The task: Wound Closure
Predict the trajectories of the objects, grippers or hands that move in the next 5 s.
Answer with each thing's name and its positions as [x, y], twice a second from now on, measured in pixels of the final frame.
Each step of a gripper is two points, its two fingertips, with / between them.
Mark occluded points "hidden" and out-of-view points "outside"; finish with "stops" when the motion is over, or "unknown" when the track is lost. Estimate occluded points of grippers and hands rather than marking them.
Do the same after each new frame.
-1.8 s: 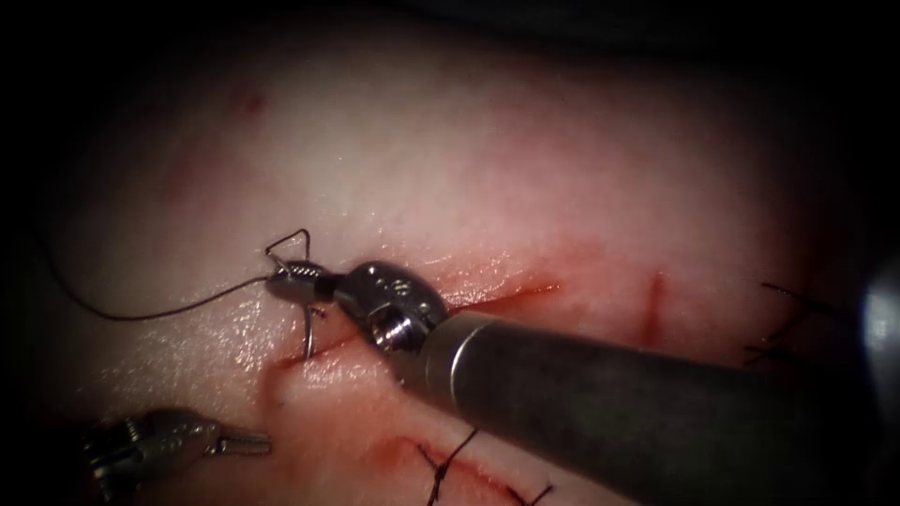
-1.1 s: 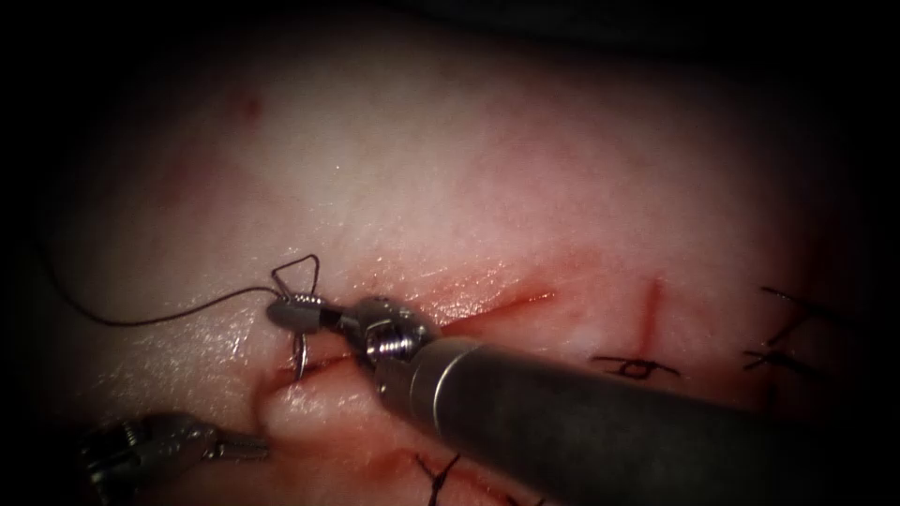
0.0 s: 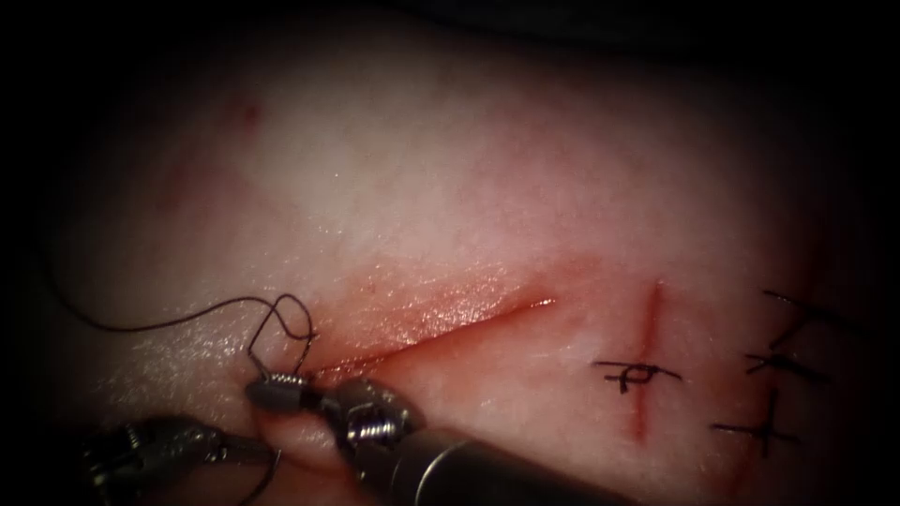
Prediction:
curved metal suture needle: [276, 430] [296, 380] [311, 345] [319, 333] [327, 320] [329, 318] [323, 329] [324, 358] [301, 424] [206, 449] [161, 444]
black suture thread: [190, 312] [190, 295] [192, 284] [198, 279] [204, 275] [205, 274] [204, 277] [205, 295] [221, 319] [203, 314] [195, 305]
left gripper: [270, 448]/[270, 461] [263, 425]/[264, 448] [269, 401]/[271, 432] [294, 376]/[298, 413] [320, 352]/[325, 395] [338, 343]/[344, 386] [348, 345]/[353, 372] [355, 368]/[357, 385] [337, 439]/[335, 455] outside outside
right gripper: [257, 377]/[246, 391] [321, 319]/[314, 341] [363, 295]/[361, 326] [375, 324]/[377, 366] [386, 353]/[393, 405] [387, 357]/[394, 412] [383, 357]/[389, 414] [379, 363]/[384, 417] [375, 369]/[372, 410] [370, 370]/[365, 432] [326, 361]/[321, 437]

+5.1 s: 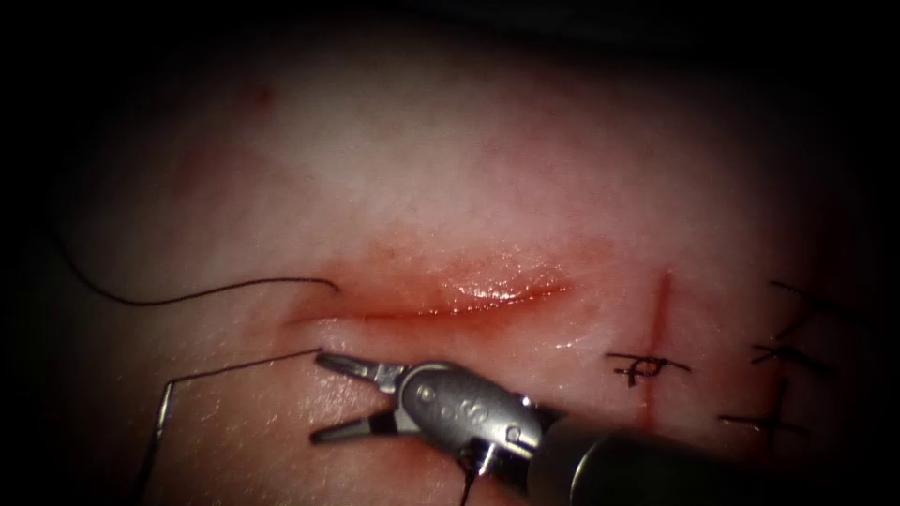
curved metal suture needle: [155, 443] [172, 441] [176, 447] [139, 451] [75, 406] [71, 384] [79, 387] [87, 391] [68, 361] [35, 310] [42, 307]
black suture thread: [194, 304] [198, 304] [198, 305] [218, 345] [206, 344] [198, 329] [204, 337] [214, 365] [214, 378] [202, 369] [204, 370]
left gripper: outside outside outside outside [59, 433]/[59, 446] [71, 428]/[71, 442] [79, 426]/[77, 440] [89, 426]/[88, 440] [73, 392]/[72, 406] [40, 339]/[40, 351] [49, 332]/[49, 345]
right gripper: [315, 358]/[311, 437] [307, 335]/[302, 413] [308, 351]/[305, 365] [304, 445]/[302, 453] [310, 434]/[319, 492] [308, 355]/[316, 407] [308, 386]/[308, 397] [297, 461]/[298, 465] [310, 456]/[319, 488] [330, 367]/[343, 421] [328, 410]/[331, 419]

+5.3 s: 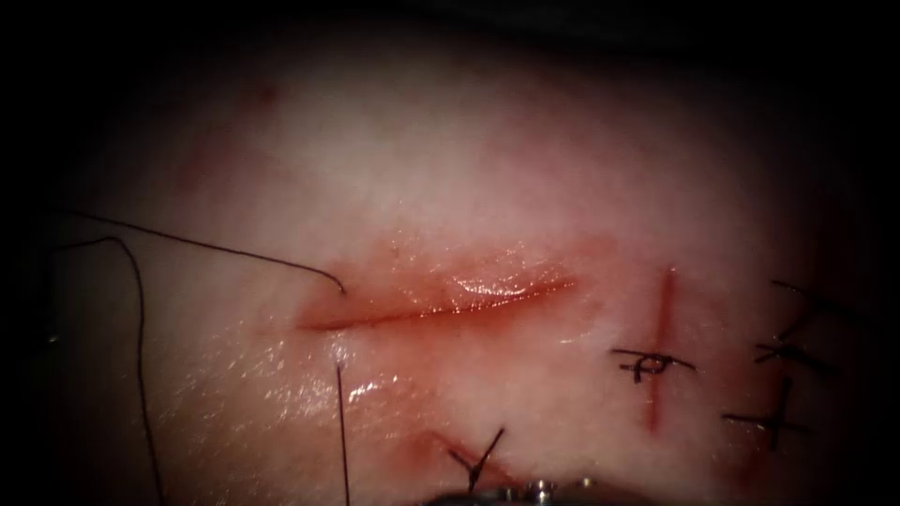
curved metal suture needle: [49, 305] [53, 312] [53, 313] [52, 314] [52, 315] [56, 315] stops
right gripper: [345, 504]/[347, 504] [346, 504]/[356, 504] [342, 458]/[349, 463] [337, 410]/[343, 421] [333, 363]/[336, 378] [368, 504]/[373, 504] [363, 504]/[392, 504] [338, 422]/[364, 448] [314, 339]/[335, 389] [335, 413]/[339, 427] [361, 504]/[366, 504]

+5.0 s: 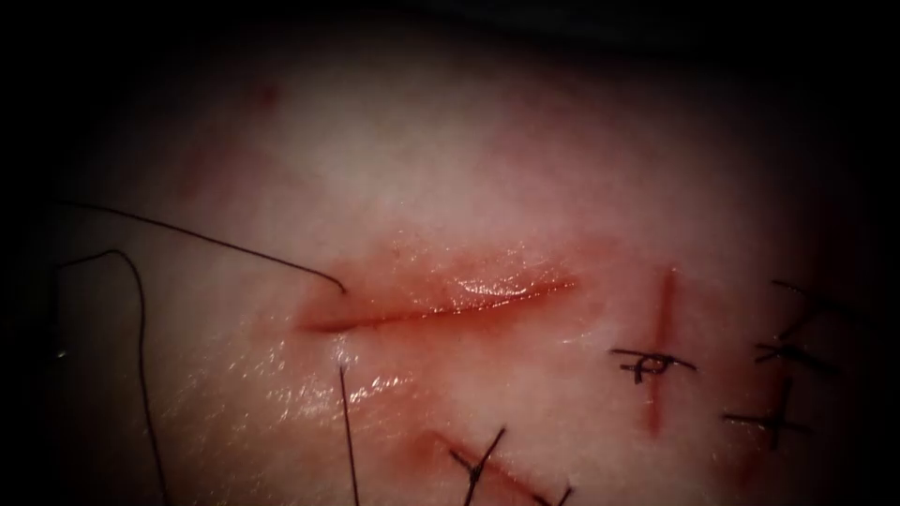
right gripper: [361, 504]/[366, 504] [359, 434]/[391, 482] [337, 361]/[376, 427] [323, 350]/[342, 385] [362, 434]/[369, 441] [388, 504]/[404, 504] [363, 461]/[397, 488] [335, 369]/[375, 436] [317, 346]/[344, 395] [343, 398]/[350, 410] [396, 504]/[408, 504]

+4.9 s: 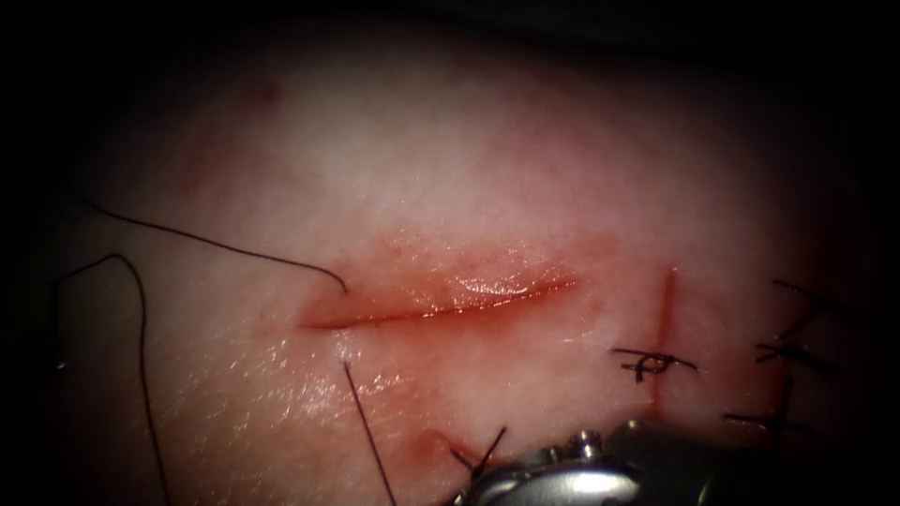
curved metal suture needle: [56, 335] [58, 336] [58, 337] [56, 339] [54, 340] [55, 340] [53, 322] [48, 291] [51, 272] [57, 268] [52, 286]
black suture thread: [221, 384] [222, 382] [222, 382] [223, 384] [223, 386] [231, 399] [238, 414] [242, 424] [241, 420] [239, 409] [239, 409]
left gripper: [66, 354]/[65, 367] [66, 356]/[65, 368] [66, 358]/[65, 371] [64, 359]/[63, 372] [63, 360]/[61, 372] [64, 360]/[63, 372] [59, 337]/[58, 351] [47, 300]/[47, 314] [52, 259]/[58, 283] [65, 233]/[83, 290] [46, 279]/[68, 377]
right gripper: [397, 504]/[404, 504] [392, 504]/[426, 504] [325, 433]/[375, 499] [328, 421]/[360, 465] [331, 408]/[345, 431] [366, 465]/[373, 471] [398, 504]/[413, 504] [412, 504]/[439, 504] [418, 381]/[424, 412] [405, 205]/[376, 270] [380, 204]/[349, 243]

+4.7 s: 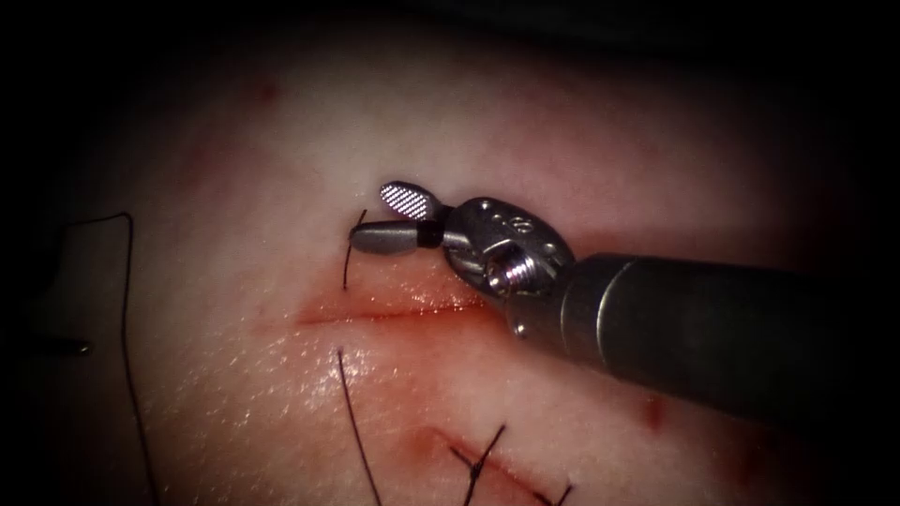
curved metal suture needle: [59, 278] [48, 291] [41, 318] stops
left gripper: [62, 250]/[90, 347] [35, 298]/[53, 396] [28, 351]/[67, 453] [39, 352]/[97, 468] [51, 353]/[126, 483] [62, 354]/[155, 499] [188, 396]/[246, 504] [303, 423]/[303, 504] [378, 444]/[357, 504] [421, 484]/[412, 504] [400, 472]/[396, 486]
right gripper: [381, 188]/[350, 236] [380, 214]/[349, 247] [352, 216]/[321, 247] [343, 211]/[318, 236] [334, 206]/[316, 225] [325, 201]/[314, 214] [320, 195]/[309, 209] [372, 157]/[360, 205] [435, 139]/[422, 193] [439, 151]/[428, 207] [410, 226]/[414, 297]

